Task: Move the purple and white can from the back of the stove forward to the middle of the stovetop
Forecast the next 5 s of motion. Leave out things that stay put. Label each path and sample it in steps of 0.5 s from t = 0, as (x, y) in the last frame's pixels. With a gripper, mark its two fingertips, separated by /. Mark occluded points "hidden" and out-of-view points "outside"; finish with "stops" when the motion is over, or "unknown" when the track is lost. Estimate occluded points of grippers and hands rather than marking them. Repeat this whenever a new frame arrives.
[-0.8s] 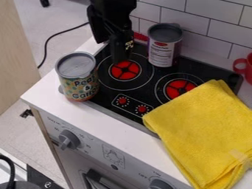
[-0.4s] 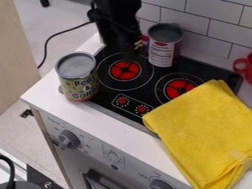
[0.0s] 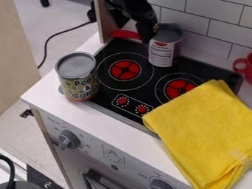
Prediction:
purple and white can: (165, 45) (165, 45) (165, 45) (165, 45) (165, 45) (165, 45) (163, 47) (158, 55) (155, 66) (155, 71) (156, 72)
black robot gripper: (120, 27)/(145, 43) (134, 19)/(163, 32) (140, 19)/(167, 30) (153, 19)/(181, 27) (150, 22)/(178, 27) (148, 26)/(176, 30) (144, 34)/(173, 38) (138, 42)/(167, 50) (129, 49)/(154, 63) (120, 44)/(147, 54) (116, 12)/(146, 19)

